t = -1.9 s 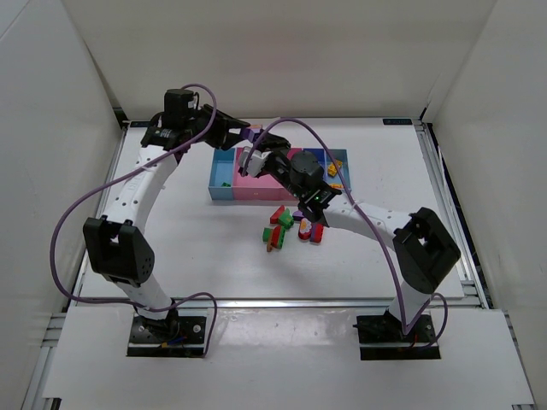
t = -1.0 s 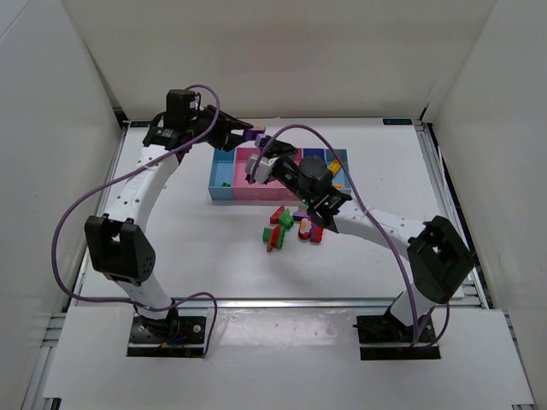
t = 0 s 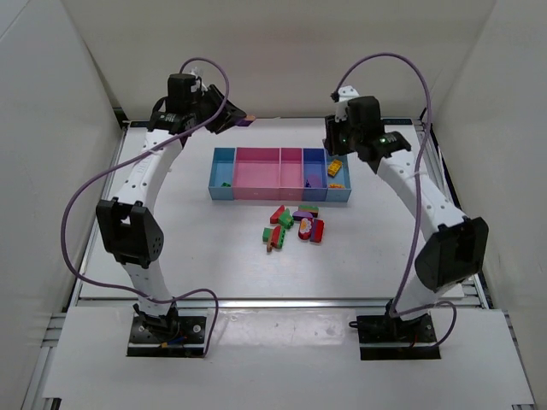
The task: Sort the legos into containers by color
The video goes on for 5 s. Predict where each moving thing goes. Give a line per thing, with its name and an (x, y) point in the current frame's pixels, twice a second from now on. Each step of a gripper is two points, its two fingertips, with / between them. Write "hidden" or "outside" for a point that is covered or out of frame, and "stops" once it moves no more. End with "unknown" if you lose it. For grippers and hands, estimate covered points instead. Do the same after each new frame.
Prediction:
small purple brick: (327, 143) hidden hidden (314, 182) stops
purple brick with orange pattern: (245, 121) (240, 120) (241, 121) (264, 126) (306, 151) (310, 159) (313, 162) stops
robot's left gripper: (238, 121)/(245, 115) (232, 120)/(240, 115) (233, 120)/(241, 116) (260, 123)/(267, 120) (299, 147)/(305, 146) (304, 156)/(310, 156) (306, 152)/(317, 153) (292, 147)/(300, 149) (260, 179)/(268, 185) (257, 213)/(264, 220) (262, 217)/(270, 224)
robot's right gripper: (326, 145)/(335, 143) (314, 169)/(322, 168) (314, 169)/(324, 168) (313, 167)/(331, 163) (359, 156)/(382, 155) (365, 161)/(389, 159) (365, 163)/(388, 161) (348, 180)/(369, 173) (327, 190)/(344, 177) (329, 190)/(346, 178) (334, 190)/(352, 178)

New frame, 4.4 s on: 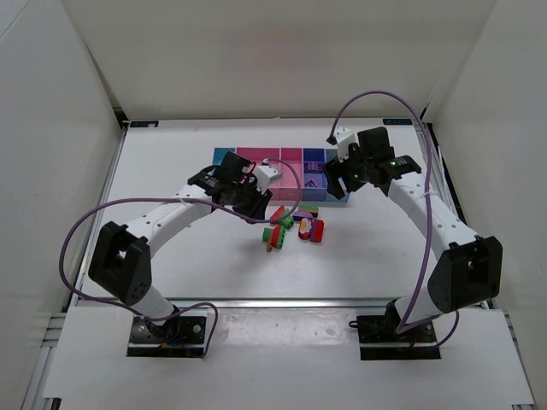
long green brick: (285, 220) (285, 220) (285, 220) (286, 219) (286, 216) (284, 190) (283, 183) (284, 185) (286, 184) (287, 181) (245, 206)
red sloped brick: (277, 214) hidden hidden hidden (281, 209) (277, 183) (276, 175) (277, 177) (279, 176) (280, 173) (241, 204)
robot's left gripper: (257, 213)/(263, 220) (260, 218)/(267, 226) (268, 212)/(276, 220) (272, 213)/(280, 222) (276, 216)/(279, 219) (269, 190)/(272, 193) (270, 186)/(273, 190) (270, 187)/(274, 190) (272, 186)/(276, 190) (274, 183)/(278, 186) (277, 181)/(277, 181)
robot's right gripper: (328, 190)/(346, 178) (333, 189)/(351, 177) (335, 190)/(353, 178) (337, 190)/(356, 179) (338, 191)/(357, 180) (323, 190)/(344, 185) (301, 174)/(317, 176) (293, 169)/(305, 171) (285, 173)/(296, 176) (282, 174)/(291, 176) (286, 175)/(286, 175)

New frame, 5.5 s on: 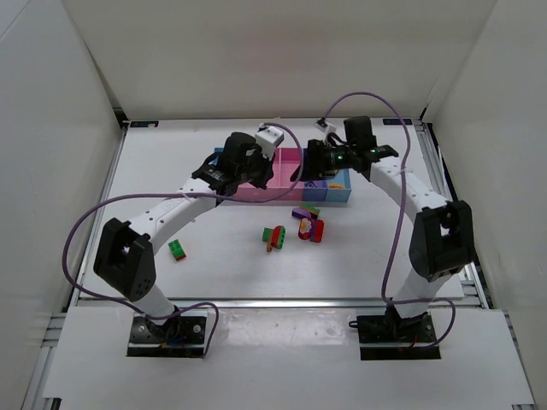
long green brick: (176, 249) (176, 249) (176, 249) (176, 249) (176, 249) (176, 249) (176, 249) (184, 237) (200, 212) (213, 190) (218, 180)
red sloped brick: (179, 254) (179, 254) (179, 254) (179, 254) (179, 254) (179, 254) (179, 254) (187, 240) (205, 211) (219, 186) (224, 177)
robot's left gripper: (272, 173)/(272, 173) (258, 166)/(258, 166) (221, 176)/(241, 179) (170, 215)/(195, 205) (166, 240)/(184, 230) (166, 254)/(185, 242) (166, 256)/(183, 245) (171, 250)/(181, 245) (201, 205)/(207, 201) (212, 188)/(212, 185) (220, 182)/(221, 180)
robot's right gripper: (291, 178)/(300, 178) (343, 178)/(359, 178) (327, 199)/(337, 187) (317, 231)/(316, 211) (327, 252)/(322, 231) (328, 247)/(325, 225) (324, 245)/(322, 224) (322, 242)/(320, 221) (303, 222)/(307, 206) (277, 161)/(279, 158) (245, 169)/(244, 165)

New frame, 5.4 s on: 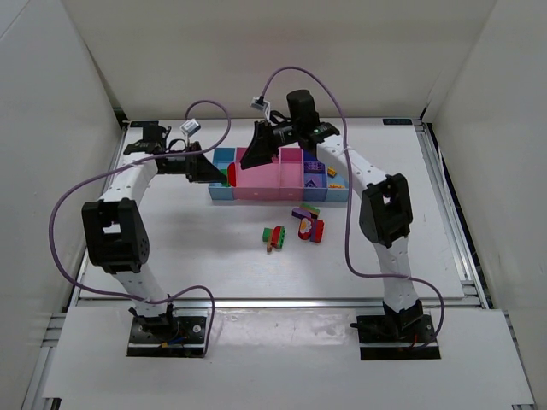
long green brick: (224, 176) (227, 173) (225, 171) (220, 167) (218, 161) (216, 156) (219, 162) (222, 167) hidden hidden hidden
red sloped brick: (232, 174) (235, 172) (238, 174) (246, 175) (249, 177) (253, 178) stops
robot's left gripper: (227, 179)/(227, 178) (230, 173)/(230, 173) (230, 173)/(230, 173) (216, 162)/(219, 163) (209, 142)/(217, 143) (207, 146)/(216, 145) (216, 165)/(225, 163) (214, 165)/(233, 162) (231, 152)/(247, 149) (227, 172)/(246, 173) (250, 222)/(262, 228)
robot's right gripper: (240, 167)/(239, 163) (228, 172)/(227, 168) (231, 171)/(231, 170) (244, 170)/(246, 168) (249, 165)/(255, 161) (251, 169)/(264, 161) (259, 165)/(274, 154) (287, 157)/(304, 144) (317, 156)/(337, 143) (326, 165)/(346, 154) (340, 179)/(359, 170)

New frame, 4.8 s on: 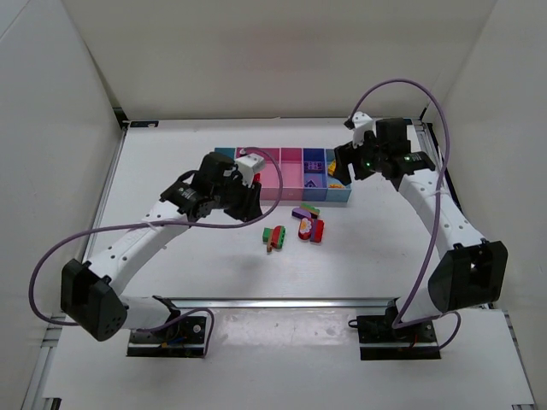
small square green brick: (268, 234) hidden hidden hidden hidden hidden hidden hidden hidden (267, 222) (274, 228)
red, brown and green brick stack: (276, 238) (276, 238) (276, 238) (276, 238) (276, 238) (276, 237) (278, 234) (272, 225) (268, 226) (273, 231) (275, 237)
robot's left gripper: (252, 209)/(262, 214) (254, 243)/(266, 248) (249, 252)/(262, 256) (256, 249)/(270, 253) (262, 245)/(275, 249) (265, 243)/(274, 246) (272, 239)/(274, 240) (260, 234)/(263, 236) (251, 226)/(253, 229) (256, 228)/(257, 231) (264, 228)/(264, 231)
robot's right gripper: (335, 175)/(354, 164) (346, 190)/(366, 180) (349, 200)/(369, 191) (350, 202)/(370, 194) (352, 202)/(372, 193) (352, 204)/(371, 196) (351, 204)/(371, 196) (338, 202)/(354, 195) (309, 180)/(316, 167) (296, 200)/(301, 184) (282, 212)/(287, 192)

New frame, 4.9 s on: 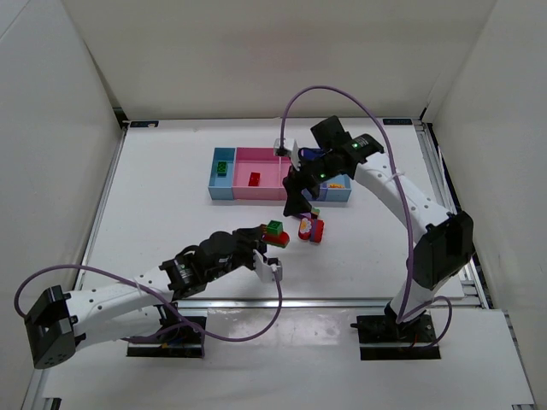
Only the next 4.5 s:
small square green brick: (274, 228) (275, 228) (275, 228) hidden hidden hidden (265, 200) hidden (230, 160) (224, 162)
red, brown and green brick stack: (275, 237) (275, 236) (275, 234) (275, 227) (276, 221) (273, 217) (271, 221) (265, 224) (260, 224) (255, 225)
robot's left gripper: (263, 229)/(263, 232) (265, 226)/(265, 229) (264, 226)/(263, 229) (263, 220)/(263, 222) (264, 213)/(264, 216) (263, 213)/(263, 215) (261, 217)/(261, 219) (254, 220)/(254, 223) (248, 221)/(249, 224) (243, 223)/(244, 226)
robot's right gripper: (284, 213)/(288, 194) (277, 214)/(281, 195) (280, 221)/(282, 204) (277, 226)/(278, 209) (273, 225)/(274, 209) (272, 217)/(273, 210) (264, 204)/(265, 196) (244, 186)/(246, 178) (232, 168)/(235, 162) (218, 163)/(222, 157)

